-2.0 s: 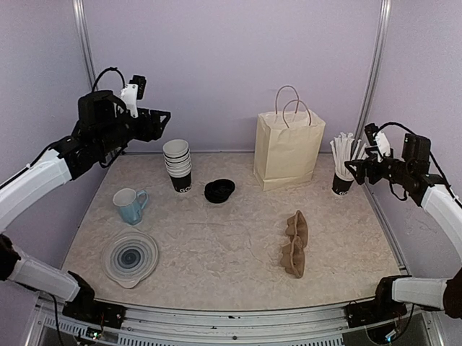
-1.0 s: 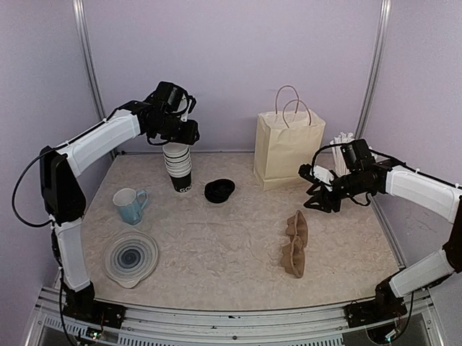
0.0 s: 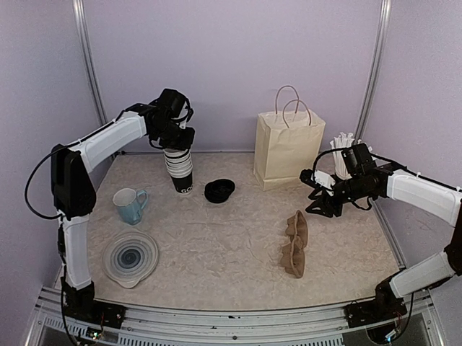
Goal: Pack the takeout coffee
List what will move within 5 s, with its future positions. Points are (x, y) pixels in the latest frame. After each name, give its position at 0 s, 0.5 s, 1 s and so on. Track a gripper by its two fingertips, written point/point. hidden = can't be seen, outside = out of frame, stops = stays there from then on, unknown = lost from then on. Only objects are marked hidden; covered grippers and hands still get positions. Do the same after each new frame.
black paper coffee cup: (178, 155) (199, 152) (231, 189) (240, 235) (242, 246) stops
black plastic cup lid: (222, 188) (222, 188) (222, 188) hidden hidden hidden (222, 188) (222, 188) (223, 188) (227, 173) (238, 138)
brown cardboard cup carrier: (295, 244) (295, 244) (295, 244) (295, 244) (295, 244) (293, 244) (278, 243) stops
robot's left gripper: (188, 146)/(189, 146) (194, 127)/(194, 127) (246, 192)/(246, 192) (255, 232)/(255, 232) (253, 237)/(256, 240) (244, 203)/(255, 213) (228, 166)/(239, 172) (225, 184)/(237, 190) (229, 188)/(235, 191) (236, 181)/(238, 182) (246, 134)/(248, 133)
robot's right gripper: (307, 210)/(310, 198) (306, 210)/(309, 199) (307, 204)/(310, 195) (307, 206)/(311, 197) (307, 210)/(310, 201) (297, 223)/(299, 215) (294, 215)/(296, 207) (297, 218)/(302, 203) (298, 218)/(302, 203) (297, 217)/(302, 203) (290, 165)/(295, 140)

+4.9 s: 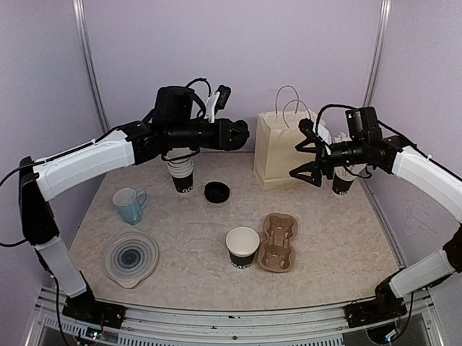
black plastic cup lid: (237, 135) (243, 149) (243, 141) (243, 141) (245, 142) (246, 143) (248, 168) (251, 200) (247, 220) (246, 227) (245, 230)
robot's left gripper: (246, 135)/(248, 135) (247, 143)/(247, 142) (244, 134)/(243, 133) (243, 133)/(243, 132) (249, 135)/(248, 134) (249, 135)/(248, 133) (228, 148)/(234, 140) (187, 191)/(202, 190) (183, 189)/(198, 188) (180, 188)/(195, 187) (177, 192)/(193, 191)
robot's right gripper: (290, 174)/(296, 150) (273, 163)/(273, 136) (248, 163)/(252, 137) (246, 155)/(252, 134) (246, 152)/(251, 133) (246, 149)/(251, 134) (253, 167)/(257, 148) (258, 207)/(251, 185) (252, 233)/(245, 212) (252, 236)/(245, 216) (249, 240)/(241, 219)

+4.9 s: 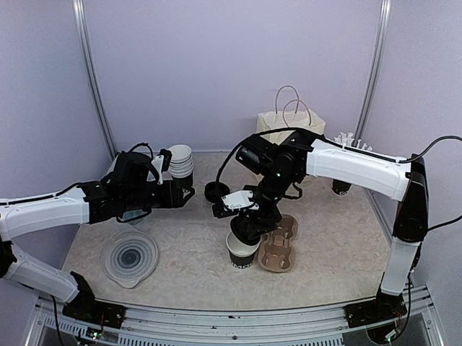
black plastic cup lid: (245, 229) (246, 235) (246, 238) (243, 236) (240, 236) (240, 237) (240, 237) (240, 237) (240, 237) (238, 237) (236, 237)
robot's left gripper: (178, 192)/(193, 191) (176, 192)/(191, 190) (176, 191)/(191, 190) (176, 192)/(191, 190) (175, 191)/(190, 189) (174, 192)/(189, 190) (188, 204)/(201, 202) (210, 231)/(223, 228) (218, 236)/(229, 231) (220, 236)/(231, 232) (220, 238)/(228, 235)
robot's right gripper: (249, 239)/(242, 219) (248, 246)/(240, 225) (248, 245)/(240, 225) (247, 245)/(239, 225) (242, 246)/(234, 226) (243, 250)/(233, 226) (253, 233)/(245, 203) (268, 221)/(270, 209) (258, 227)/(260, 218) (250, 233)/(252, 223) (248, 234)/(250, 224)

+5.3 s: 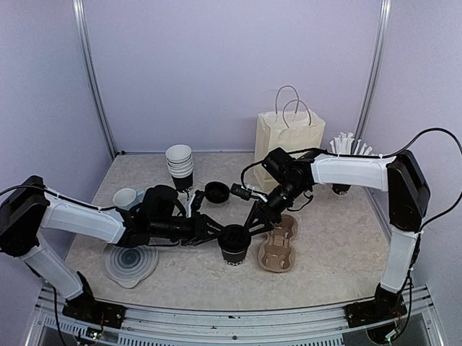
black paper coffee cup: (234, 245) (233, 244) (234, 244) (235, 244) (235, 244) (235, 243) (235, 242) (237, 240) (239, 239) (241, 237) (243, 236)
black plastic cup lid: (234, 237) (233, 236) (234, 236) (235, 236) (235, 236) (235, 235) (235, 234) (237, 232) (239, 230) (241, 228) (243, 227)
robot's left gripper: (218, 235)/(224, 232) (221, 231)/(229, 228) (215, 216)/(229, 214) (209, 246)/(222, 243) (208, 238)/(219, 234) (208, 234)/(219, 231) (215, 233)/(222, 229) (213, 236)/(220, 233) (215, 228)/(220, 226) (215, 224)/(225, 223) (206, 198)/(221, 196)
robot's right gripper: (245, 236)/(247, 229) (244, 237)/(246, 229) (252, 243)/(253, 233) (253, 215)/(254, 206) (252, 241)/(251, 232) (259, 243)/(259, 235) (253, 230)/(254, 224) (251, 232)/(252, 227) (248, 235)/(250, 233) (256, 226)/(260, 216) (258, 224)/(257, 204)

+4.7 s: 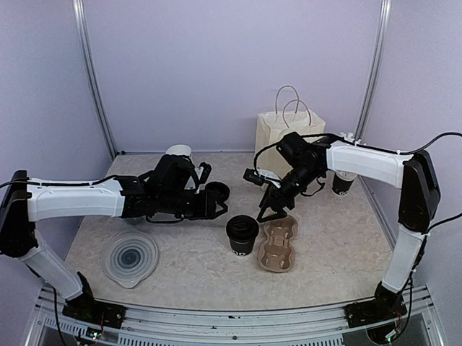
black paper coffee cup: (243, 236) (243, 236) (243, 236) (243, 236) (243, 236) (244, 223) (297, 189) (337, 197) (342, 206) stops
black plastic cup lid: (243, 227) (243, 227) (243, 227) (243, 227) (243, 227) (245, 214) (299, 180) (339, 188) (345, 197) stops
robot's left gripper: (215, 210)/(226, 209) (190, 191)/(215, 186) (184, 194)/(209, 189) (182, 193)/(205, 188) (182, 193)/(204, 189) (183, 190)/(204, 186) (203, 173)/(221, 175) (207, 160)/(223, 163) (182, 154)/(198, 157) (176, 137)/(187, 139) (183, 155)/(190, 157)
robot's right gripper: (259, 221)/(261, 208) (249, 233)/(245, 209) (244, 237)/(240, 213) (243, 235)/(239, 210) (243, 238)/(240, 216) (244, 230)/(242, 210) (301, 173)/(308, 158) (341, 196)/(352, 186) (339, 198)/(353, 188) (336, 188)/(348, 177) (329, 202)/(333, 187)

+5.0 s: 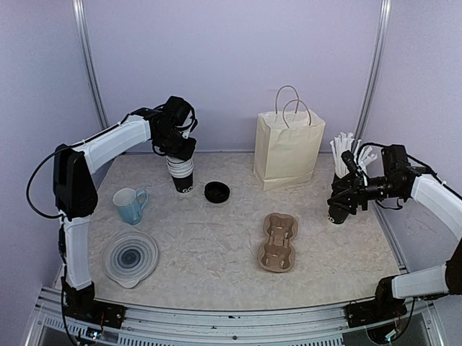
black paper coffee cup: (180, 161) (180, 161) (178, 161) (175, 155) (172, 148) (188, 159) (221, 206) (238, 236) (238, 240) stops
stack of paper cups: (180, 169) (180, 169) (180, 172) (176, 172) (172, 172) stops
robot's left gripper: (184, 155)/(190, 157) (186, 156)/(190, 157) (187, 154)/(188, 154) (184, 148)/(185, 149) (179, 143)/(180, 143) (203, 136)/(204, 136) (241, 194)/(241, 195) (252, 243)/(253, 244) (253, 213)/(266, 229) (212, 170)/(227, 179) (217, 186)/(229, 192)
robot's right gripper: (329, 202)/(333, 187) (323, 208)/(325, 193) (321, 209)/(324, 194) (321, 209)/(323, 194) stops

